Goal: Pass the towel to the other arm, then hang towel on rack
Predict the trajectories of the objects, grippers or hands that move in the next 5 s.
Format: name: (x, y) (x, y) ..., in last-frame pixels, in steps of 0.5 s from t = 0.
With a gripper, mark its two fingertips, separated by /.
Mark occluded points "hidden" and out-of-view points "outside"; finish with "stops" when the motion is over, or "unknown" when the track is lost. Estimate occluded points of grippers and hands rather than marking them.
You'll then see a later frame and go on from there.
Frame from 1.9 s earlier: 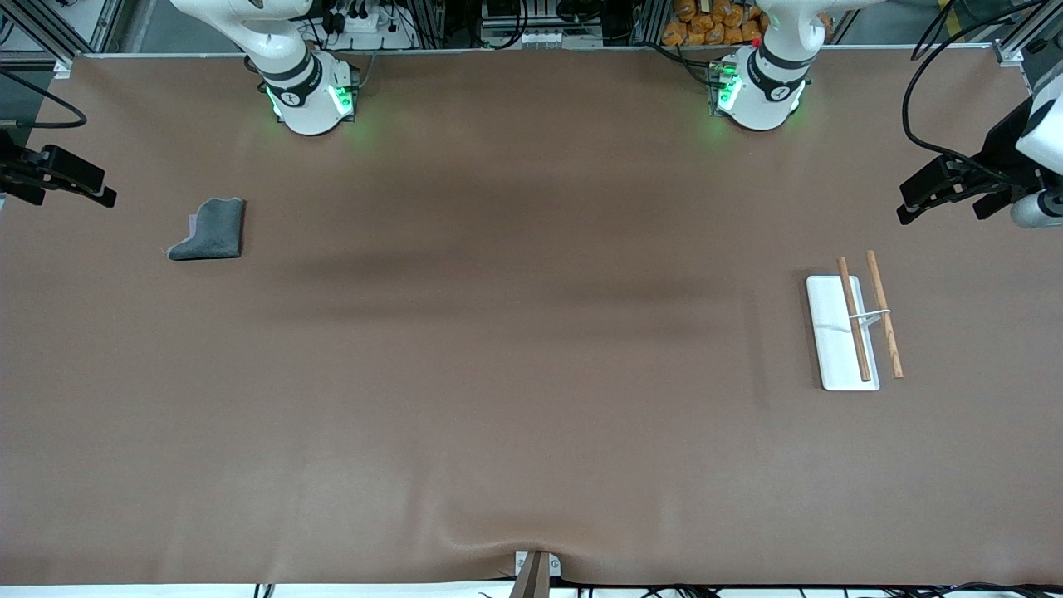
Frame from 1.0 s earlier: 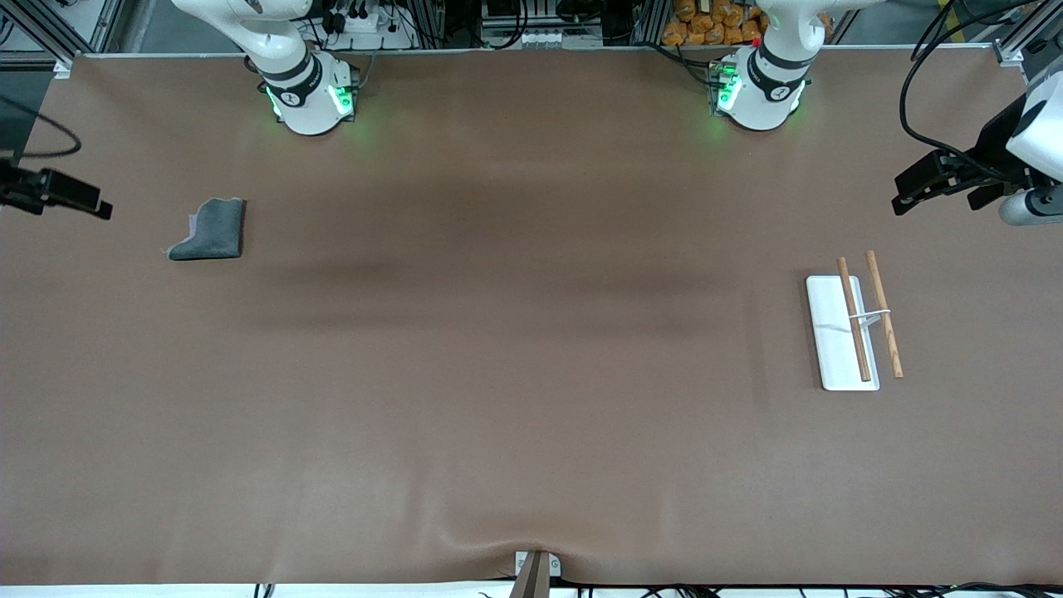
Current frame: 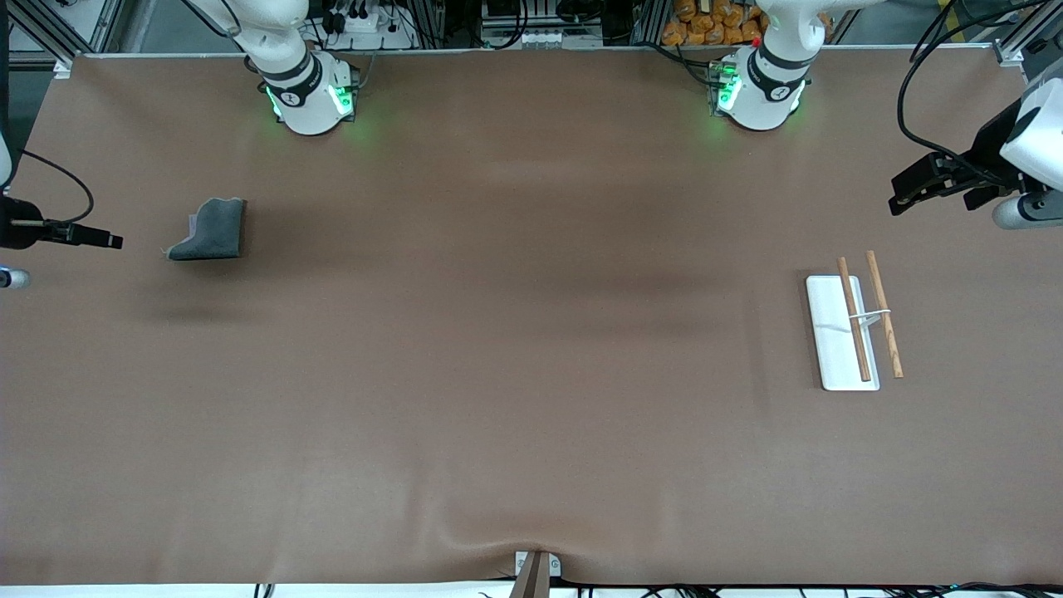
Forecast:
dark gray towel: (213, 233) (213, 233) (213, 233) (213, 233) (211, 234) (208, 237) (204, 241) (197, 252) (265, 262) (310, 266) (385, 281)
robot's left gripper: (892, 209)/(961, 204) (889, 211)/(957, 206) (887, 213)/(955, 208) (881, 213)/(949, 209) stops
robot's right gripper: (77, 236)/(119, 242) (113, 229)/(148, 237) (130, 234)/(157, 239) (155, 245)/(176, 250) (167, 248)/(183, 251) (176, 251)/(178, 252) (164, 255)/(165, 255) (173, 245)/(173, 246) (215, 237)/(216, 237) (275, 235)/(276, 236) (351, 248)/(352, 249)

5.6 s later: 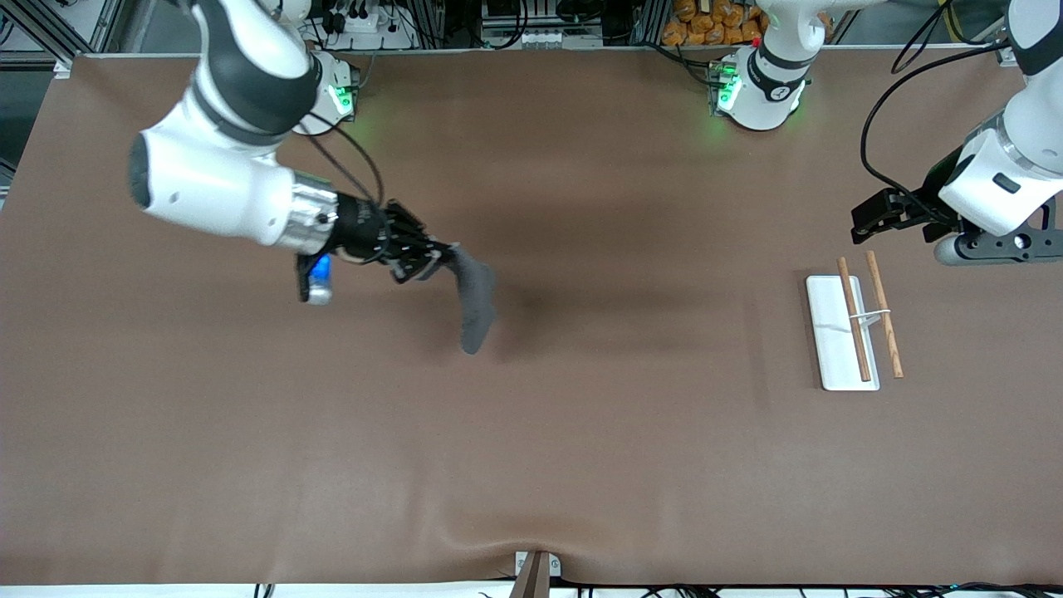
dark gray towel: (475, 299) (544, 295) (603, 294) (652, 298) (680, 295) (665, 293) (677, 299) stops
robot's left gripper: (855, 238)/(921, 235) (854, 241)/(919, 239) (843, 249)/(908, 246) (791, 276)/(849, 261) (736, 289)/(781, 265) (708, 278)/(734, 256) (693, 270)/(710, 246) (693, 265)/(704, 247) (691, 260)/(700, 244) (692, 255)/(694, 250) (693, 254)/(694, 253)
robot's right gripper: (449, 255)/(449, 256) (536, 248)/(536, 248) (605, 247)/(605, 248) (660, 247)/(659, 248) (690, 249)/(690, 250) stops

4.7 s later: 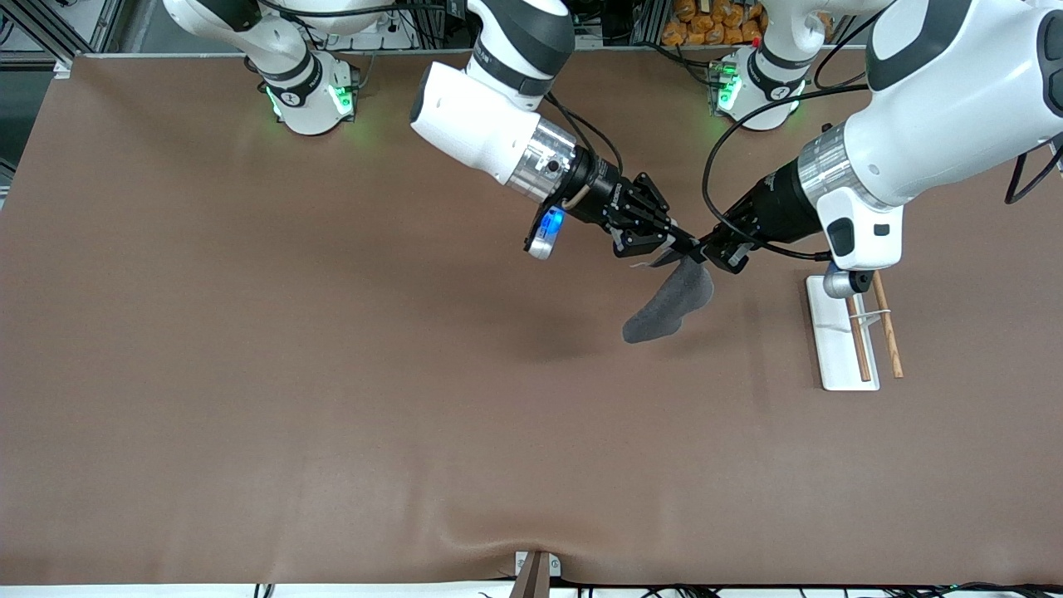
dark gray towel: (673, 301) (675, 299) (683, 298) (723, 302) (773, 306) (822, 310) (850, 313) (864, 315) (869, 317) (872, 319) (863, 326)
robot's left gripper: (692, 255)/(694, 250) (692, 258)/(693, 257) (699, 258)/(700, 257) (765, 265)/(766, 263) (825, 294)/(827, 293) (881, 290)/(883, 289) (912, 275)/(913, 274) (930, 297)/(931, 296) (944, 307)/(945, 307) (948, 315)/(949, 315) (945, 321)/(958, 321)
robot's right gripper: (691, 247)/(691, 248) (690, 240)/(688, 257) (654, 252)/(645, 302) (607, 253)/(606, 303) (494, 227)/(511, 276) (352, 217)/(388, 259) (216, 216)/(265, 243) (150, 202)/(204, 222) (145, 224)/(203, 231) (124, 231)/(185, 235) (116, 230)/(177, 235)

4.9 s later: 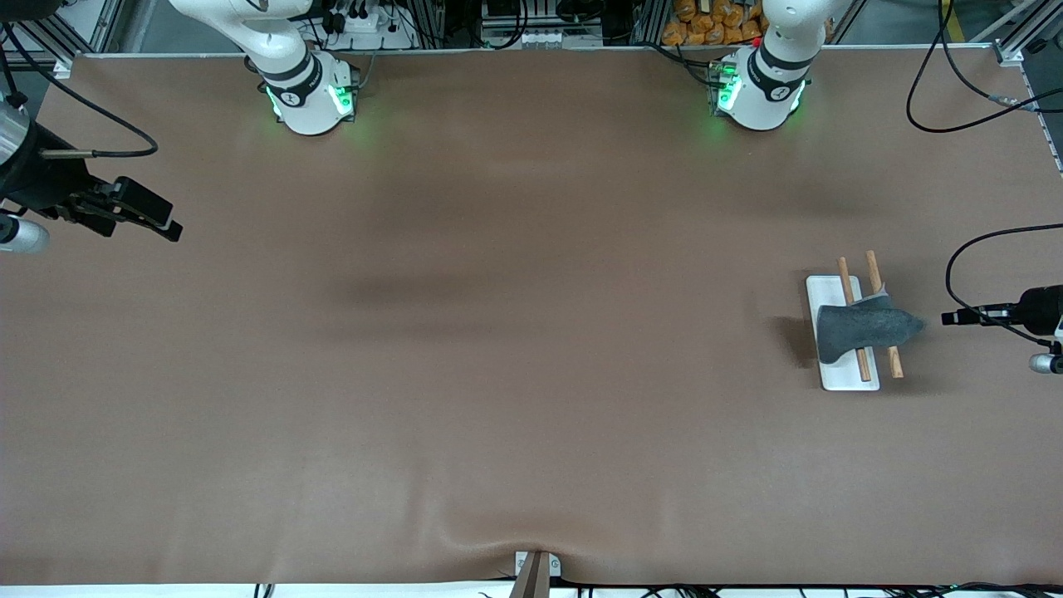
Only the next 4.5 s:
robot's left gripper: (946, 319)/(956, 319) (952, 331)/(989, 331) (943, 326)/(988, 323) (905, 282)/(962, 277) (907, 265)/(976, 266) (898, 251)/(966, 251) (895, 217)/(963, 216) (888, 200)/(955, 199) (893, 186)/(962, 185) (898, 184)/(972, 182)
robot's right gripper: (116, 231)/(177, 235) (115, 230)/(176, 234) (116, 226)/(177, 231) (116, 225)/(177, 230) (113, 225)/(174, 229) (109, 222)/(172, 226) (93, 228)/(158, 230) (95, 250)/(162, 251) (92, 256)/(160, 256) (85, 253)/(154, 252)

